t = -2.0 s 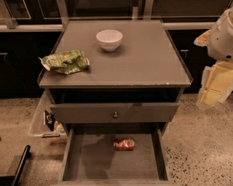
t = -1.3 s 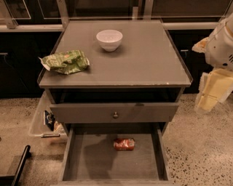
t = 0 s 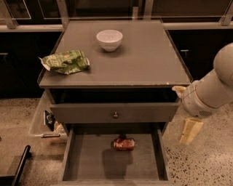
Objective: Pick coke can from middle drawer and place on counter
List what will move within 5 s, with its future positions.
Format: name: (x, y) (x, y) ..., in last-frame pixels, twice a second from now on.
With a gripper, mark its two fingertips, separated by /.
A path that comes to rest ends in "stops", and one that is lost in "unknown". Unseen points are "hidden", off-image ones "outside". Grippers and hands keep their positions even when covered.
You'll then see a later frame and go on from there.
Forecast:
robot gripper with yellow fingers: (173, 88)/(183, 143) (171, 98)/(181, 150) (169, 102)/(177, 153) (163, 113)/(167, 160) (158, 120)/(159, 164) (155, 124)/(155, 166) (155, 125)/(154, 167) (148, 126)/(146, 167) (140, 128)/(139, 167) (137, 129)/(136, 168) (135, 130)/(134, 168)

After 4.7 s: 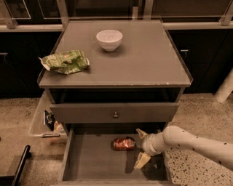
red coke can: (124, 144) (124, 144) (124, 144) (124, 144) (124, 144) (123, 145) (123, 145) (123, 146) (124, 147) (125, 147) (128, 149)
robot gripper with yellow fingers: (137, 129)/(136, 168) (134, 131)/(133, 168) (132, 131)/(130, 168) (131, 132)/(128, 167) (129, 132)/(126, 166) (127, 129)/(124, 162) (125, 133)/(122, 158) (123, 137)/(121, 154) (124, 138)/(122, 154) (125, 140)/(123, 154) (128, 141)/(126, 155)

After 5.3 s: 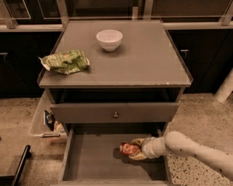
red coke can: (131, 150) (138, 150) (145, 146) (153, 136) (153, 130) (153, 118) (154, 96) (145, 76) (138, 63) (134, 55) (135, 51)
robot gripper with yellow fingers: (131, 142)/(129, 157) (138, 142)/(136, 158) (145, 138)/(144, 155) (153, 128)/(153, 146) (153, 122)/(152, 140) (153, 109)/(152, 128) (153, 86)/(153, 107) (145, 66)/(145, 87) (138, 53)/(138, 74) (134, 47)/(133, 65) (135, 43)/(133, 60)

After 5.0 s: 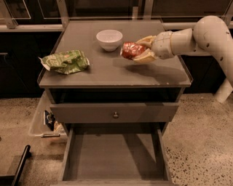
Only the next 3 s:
red coke can: (135, 51) (137, 52) (139, 53) (141, 54) (140, 55) stops
robot gripper with yellow fingers: (135, 43)/(133, 60) (138, 44)/(135, 60) (140, 45)/(138, 60) (141, 45)/(139, 61) (141, 47)/(138, 62) stops

